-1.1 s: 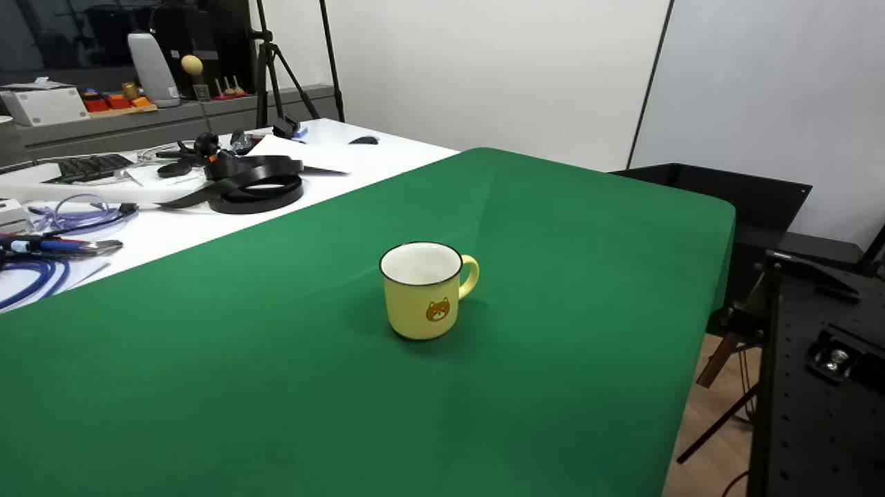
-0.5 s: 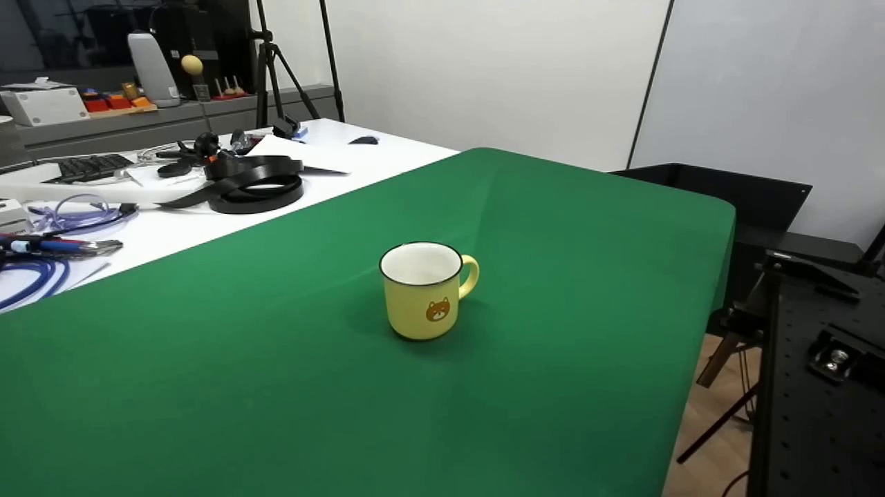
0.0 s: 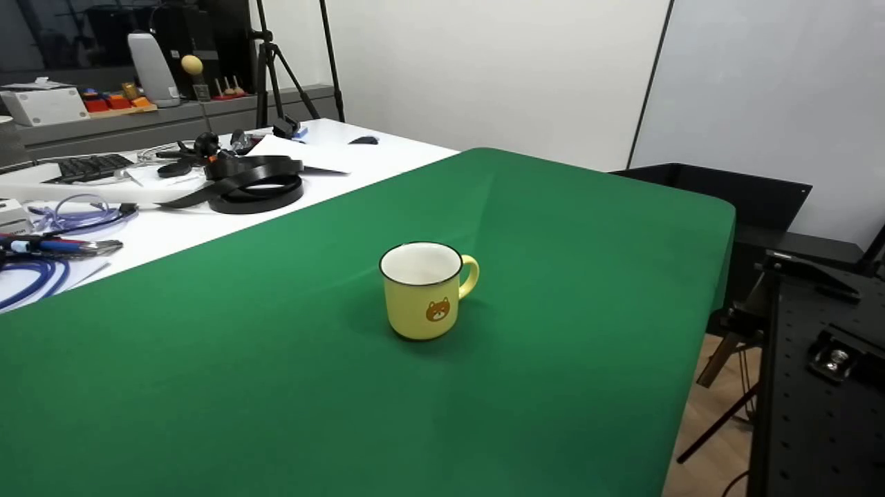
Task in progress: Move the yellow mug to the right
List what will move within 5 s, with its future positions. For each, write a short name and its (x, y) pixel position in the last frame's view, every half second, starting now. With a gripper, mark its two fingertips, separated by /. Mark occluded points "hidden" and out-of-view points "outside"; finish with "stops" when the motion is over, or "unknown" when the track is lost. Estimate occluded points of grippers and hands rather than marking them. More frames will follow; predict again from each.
gripper: outside outside outside (488, 57)/(444, 72) (456, 92)/(417, 111) (429, 142)/(407, 169) (429, 181)/(428, 218) (424, 194)/(421, 232) (426, 217)/(424, 255) (424, 244)/(423, 264) (414, 256)/(414, 261)

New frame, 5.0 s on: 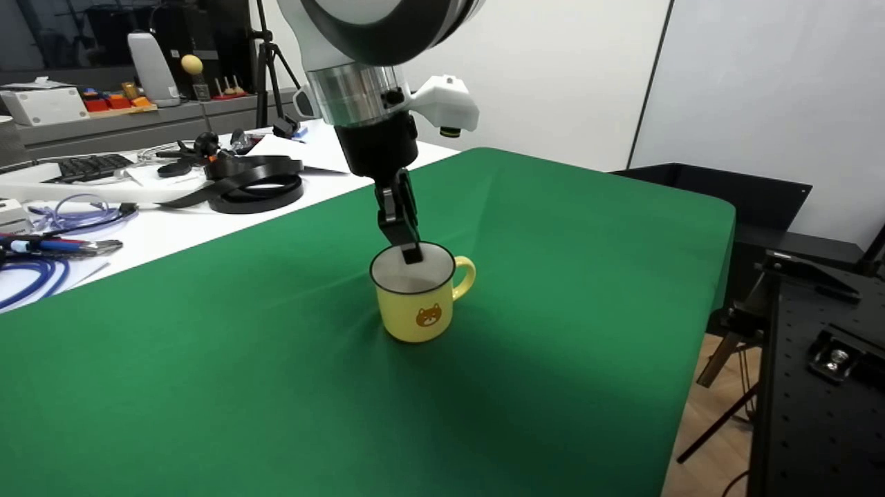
yellow mug with bear print: (416, 291) (419, 289) (420, 289) (420, 289) (420, 289) (420, 289) (420, 289) (419, 290) (433, 268) (471, 239) (510, 238)
gripper: (414, 256)/(414, 261) (419, 248)/(418, 253) (448, 213)/(447, 216) (451, 206)/(447, 216) (431, 207)/(429, 234) (427, 230)/(430, 262) (423, 258)/(424, 273) (415, 274)/(416, 278) (424, 256)/(425, 260) (472, 214)/(472, 217) (514, 223)/(514, 225)

